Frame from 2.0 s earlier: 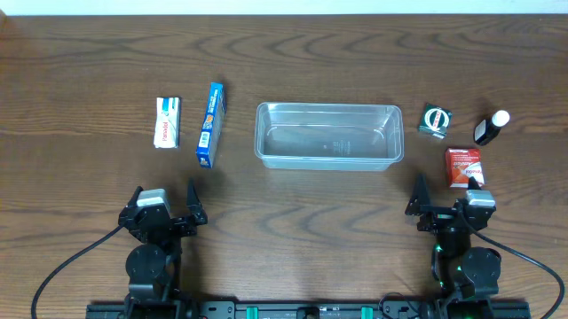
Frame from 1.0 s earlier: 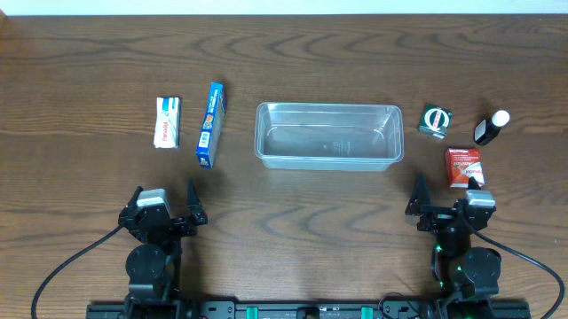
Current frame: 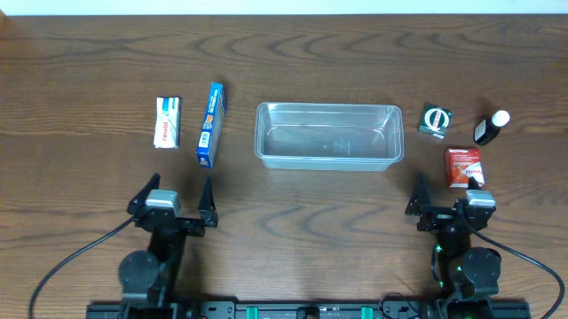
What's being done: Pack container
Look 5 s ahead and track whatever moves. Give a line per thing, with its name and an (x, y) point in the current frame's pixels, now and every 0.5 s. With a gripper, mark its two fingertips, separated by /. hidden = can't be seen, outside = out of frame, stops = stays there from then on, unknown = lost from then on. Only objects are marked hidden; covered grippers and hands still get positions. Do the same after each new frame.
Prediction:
blue Kool Fever box: (211, 125) (211, 125) (211, 125) (211, 125) (211, 125) (211, 125) (210, 125) (209, 126) (221, 71) (303, 108) (307, 122)
robot's left gripper: (158, 173)/(207, 177) (141, 98)/(199, 104) (188, 110)/(232, 113) (190, 123)/(231, 128) (189, 112)/(228, 117) (196, 111)/(221, 115) (205, 118)/(215, 119) (209, 118)/(210, 118) (227, 65)/(228, 66) (303, 105)/(303, 106) (309, 118)/(310, 119)

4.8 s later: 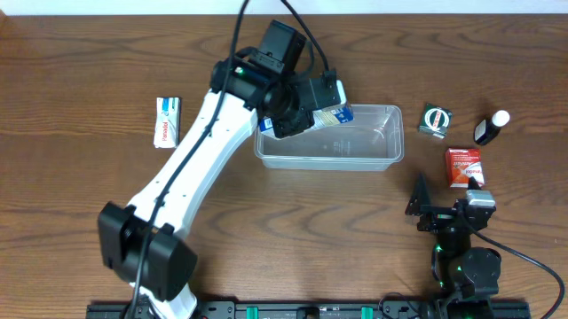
robot's left gripper: (308, 115)/(309, 116) (311, 120)/(311, 121) (308, 118)/(308, 119) (306, 123)/(306, 124) (303, 118)/(303, 123) (302, 115)/(303, 126) (302, 115)/(303, 126) (302, 116)/(303, 124) (302, 115)/(303, 126) (302, 114)/(303, 126) (297, 113)/(298, 123)

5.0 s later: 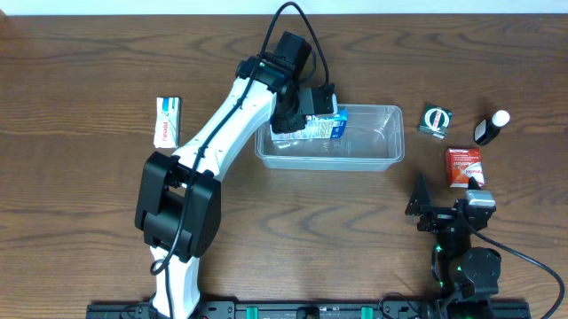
blue Kool Fever box: (308, 125) (308, 125) (304, 123) (302, 121) (302, 121) (302, 121) (302, 121) (302, 121) (302, 126) (301, 142) (303, 141)
robot's left gripper: (297, 113)/(298, 123) (297, 114)/(298, 121) (290, 111)/(291, 117) (286, 102)/(289, 123) (289, 76)/(301, 111) (297, 78)/(306, 85) (296, 74)/(297, 74) (299, 85)/(300, 85) (299, 111)/(300, 111) (291, 127)/(292, 127) (268, 109)/(268, 109)

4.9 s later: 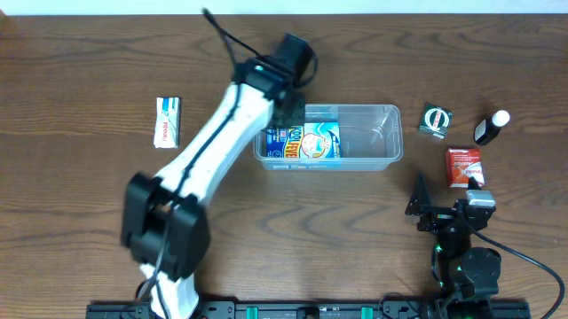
robot's left gripper: (282, 118)/(282, 118) (180, 99)/(183, 98) (124, 86)/(158, 80) (144, 107)/(185, 109) (147, 109)/(187, 112) (142, 108)/(182, 111) (146, 111)/(185, 112) (146, 110)/(185, 111) (148, 115)/(187, 115) (151, 118)/(189, 117) (154, 122)/(191, 121)

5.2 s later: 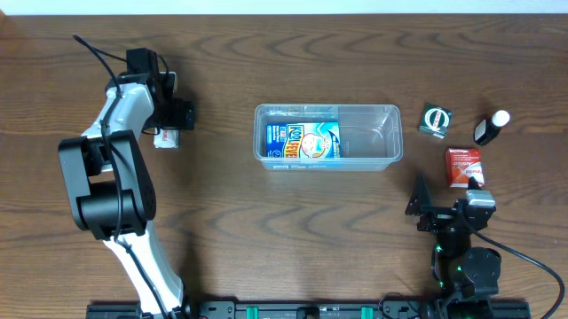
white Panadol box: (167, 122) (169, 122) (170, 120) (185, 98) hidden hidden hidden hidden hidden hidden (294, 136)
robot's left gripper: (156, 123)/(189, 122) (163, 123)/(183, 122) (164, 119)/(180, 118) (177, 92)/(195, 95) (264, 75)/(278, 90) (294, 119)/(300, 137) (299, 130)/(301, 149) (297, 119)/(300, 145) (298, 117)/(301, 145) (338, 105)/(339, 106) (350, 109)/(351, 110)

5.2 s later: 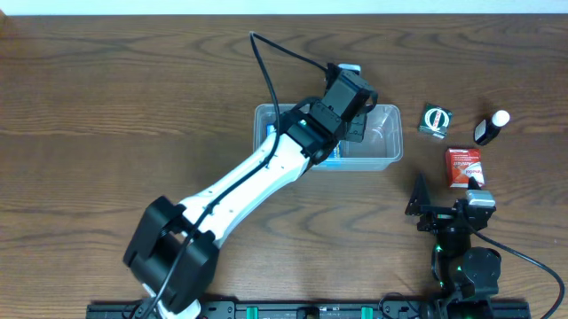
robot's left gripper: (348, 112)/(349, 113) (338, 127)/(339, 127) (326, 125)/(327, 125) (327, 128)/(328, 128) (318, 132)/(318, 132) (320, 125)/(321, 125) (212, 80)/(257, 70) (153, 86)/(196, 68) stops
robot's right gripper: (421, 175)/(468, 180) (421, 175)/(468, 180) (421, 175)/(468, 180) (421, 175)/(468, 180) (421, 175)/(468, 180) (421, 175)/(468, 180) (421, 175)/(468, 180) (421, 175)/(468, 180) (426, 171)/(474, 176) (412, 175)/(459, 175) (433, 189)/(487, 190)

